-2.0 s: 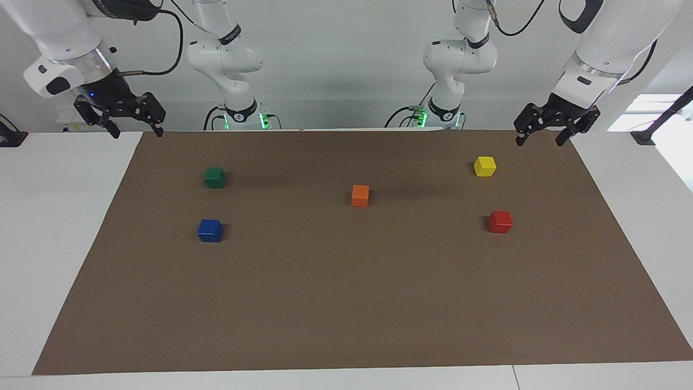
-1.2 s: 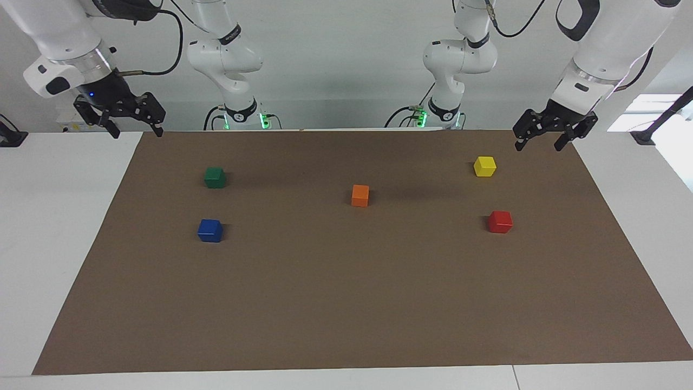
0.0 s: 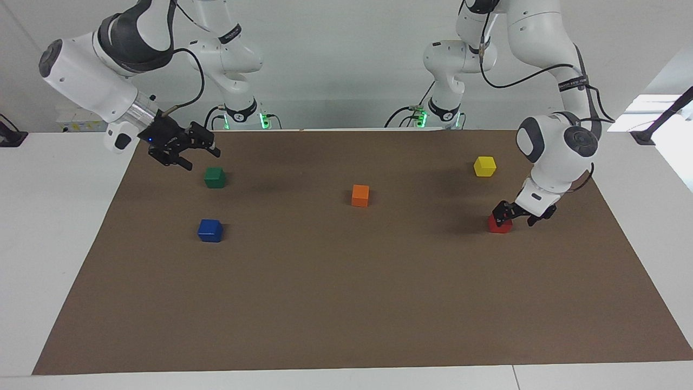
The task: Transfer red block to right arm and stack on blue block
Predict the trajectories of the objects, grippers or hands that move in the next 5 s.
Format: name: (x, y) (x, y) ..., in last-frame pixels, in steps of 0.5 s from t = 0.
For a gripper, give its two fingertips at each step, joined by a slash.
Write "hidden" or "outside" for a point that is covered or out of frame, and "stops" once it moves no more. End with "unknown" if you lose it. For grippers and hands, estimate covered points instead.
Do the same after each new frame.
red block: (499, 222) (499, 222) (500, 217) (488, 171) (427, 120) (392, 96) (365, 102) (352, 110) stops
robot's left gripper: (499, 225)/(529, 224) (491, 226)/(519, 226) (492, 225)/(508, 225) (486, 178)/(501, 174) (427, 123)/(438, 114) (379, 100)/(384, 85) (357, 117)/(357, 101) (353, 120)/(353, 106) (355, 120)/(357, 107) (357, 120)/(358, 107) (360, 120)/(362, 103)
robot's right gripper: (190, 166)/(217, 155) (227, 182)/(240, 162) (253, 174)/(256, 148) (280, 172)/(270, 146) (305, 150)/(284, 127) (324, 136)/(298, 117) (346, 131)/(318, 115) (359, 125)/(331, 108) (368, 118)/(340, 102) (368, 114)/(351, 103) (371, 114)/(354, 103)

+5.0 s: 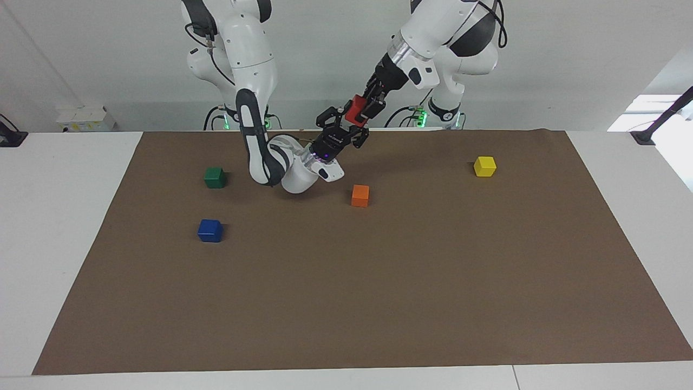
red block: (357, 110) (367, 111) (373, 110) (368, 106) (341, 118) (296, 141) (246, 162) (214, 179) (197, 204) (197, 216) (200, 222)
robot's left gripper: (362, 120)/(365, 101) (424, 131)/(430, 114) (483, 158)/(500, 145) (525, 163)/(558, 155) (522, 154)/(558, 148) (509, 143)/(546, 138) (523, 140)/(559, 136) (516, 141)/(552, 138) (515, 144)/(551, 141) stops
robot's right gripper: (371, 114)/(354, 103) (377, 116)/(362, 104) (387, 116)/(375, 100) (377, 103)/(372, 83) (345, 127)/(347, 108) (293, 153)/(303, 136) (233, 168)/(250, 159) (201, 178)/(221, 177) (186, 205)/(205, 207) (189, 215)/(207, 218) (192, 222)/(210, 224)

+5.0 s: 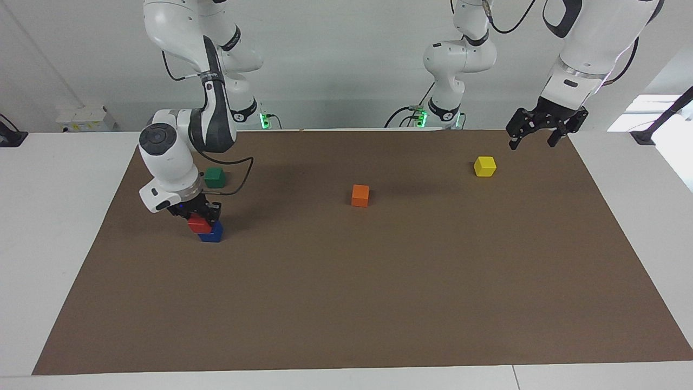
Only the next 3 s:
robot's right gripper: (192, 222)/(210, 224) (192, 222)/(211, 224) (186, 220)/(216, 224) (166, 215)/(202, 218) (148, 156)/(188, 157) (138, 128)/(178, 127) (132, 132)/(172, 132)

